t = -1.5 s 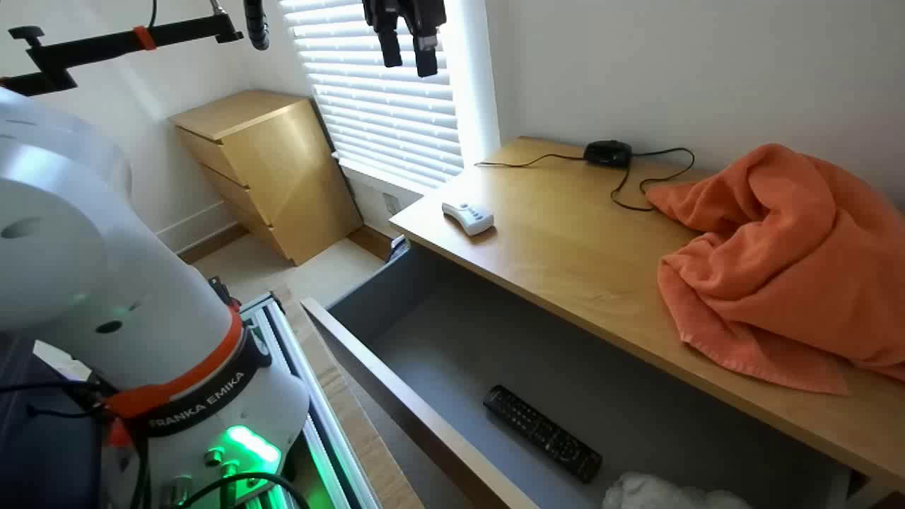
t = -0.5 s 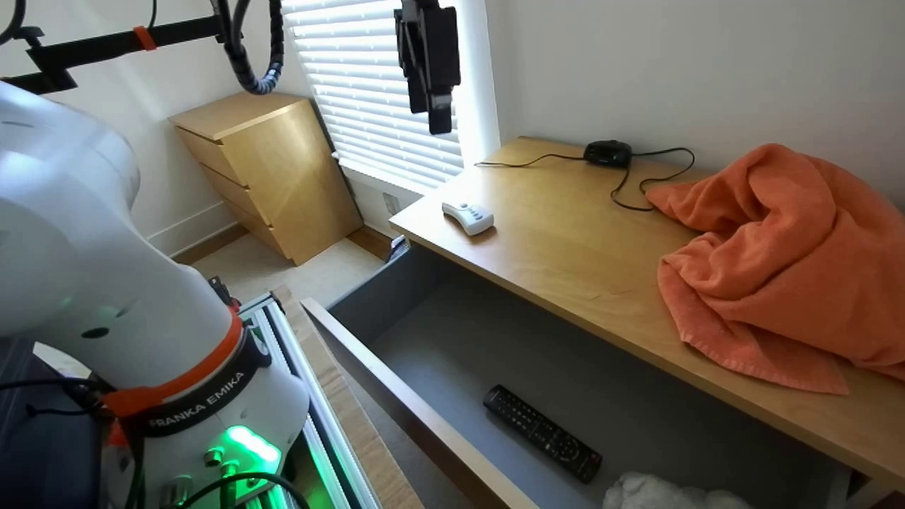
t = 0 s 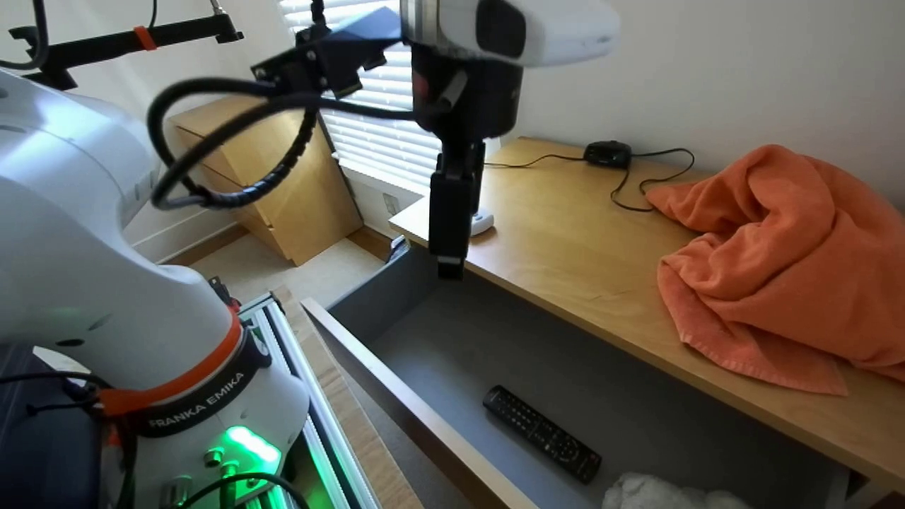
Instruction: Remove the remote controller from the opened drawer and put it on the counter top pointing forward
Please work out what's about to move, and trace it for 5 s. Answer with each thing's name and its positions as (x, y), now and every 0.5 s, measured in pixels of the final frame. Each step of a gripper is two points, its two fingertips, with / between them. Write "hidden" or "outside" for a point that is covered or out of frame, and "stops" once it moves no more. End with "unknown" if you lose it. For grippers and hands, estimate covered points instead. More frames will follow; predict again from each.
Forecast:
gripper: (452, 277)/(462, 220) (453, 301)/(467, 241) (461, 398)/(481, 330) (475, 442)/(492, 369) (482, 456)/(499, 384) (493, 448)/(511, 385) (500, 444)/(518, 385) (507, 463)/(525, 409) (522, 464)/(536, 413) (528, 465)/(544, 415) (535, 462)/(553, 414)

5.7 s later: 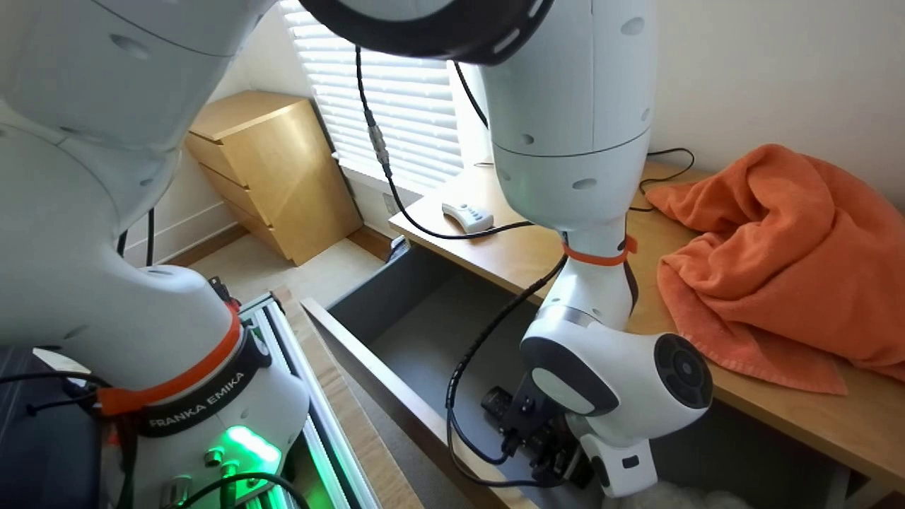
black remote control: (540, 434) (537, 437) (533, 433) (517, 405) (522, 405) (533, 417) stops
gripper: (535, 465)/(553, 419) (538, 457)/(549, 428) (531, 451)/(543, 422) (512, 422)/(526, 394) (495, 389)/(512, 362) (487, 381)/(505, 354) (500, 405)/(530, 364) (523, 446)/(552, 402) (536, 457)/(559, 418) (543, 450)/(554, 430) (544, 434)/(551, 421)

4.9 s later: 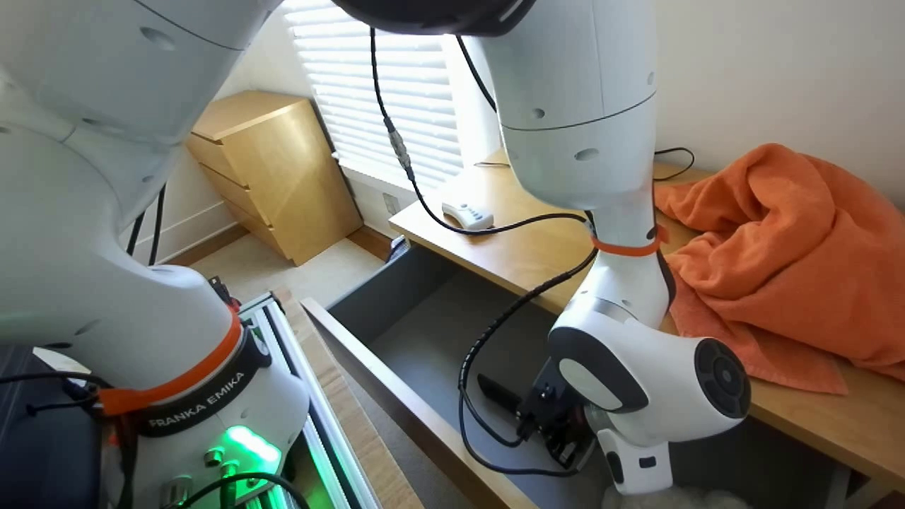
black remote control: (532, 416) (522, 399) (510, 379) (503, 348) (510, 323) (530, 299) (551, 275) (561, 266) (564, 273) stops
gripper: (547, 439)/(554, 425) (535, 421)/(543, 407) (519, 393)/(527, 379) (506, 361)/(514, 346) (507, 345)/(514, 329) (530, 324)/(537, 307) (565, 278)/(572, 260) (579, 279)/(584, 262) (586, 293)/(590, 276) (594, 305)/(603, 264) (607, 311)/(623, 256)

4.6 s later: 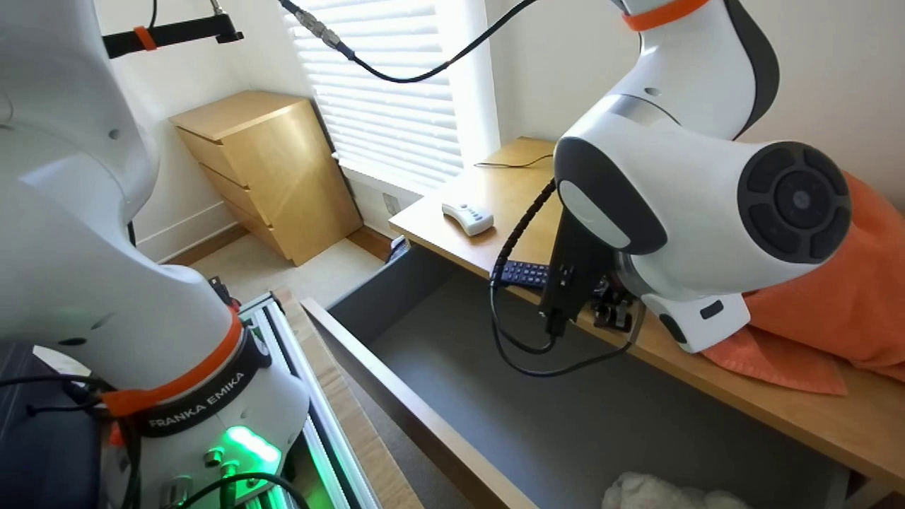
black remote control: (563, 280) (563, 280) (563, 280) (563, 280) (564, 280) (565, 280) (564, 273) (561, 262) (558, 252) stops
gripper: (596, 308)/(606, 260) (612, 306)/(628, 252) (594, 285)/(608, 235) (565, 294)/(576, 249) (556, 296)/(565, 255) (558, 297)/(563, 272) (563, 287)/(561, 263) (555, 260)/(542, 241) (565, 258)/(546, 243) (574, 254)/(552, 241) (588, 246)/(551, 225)

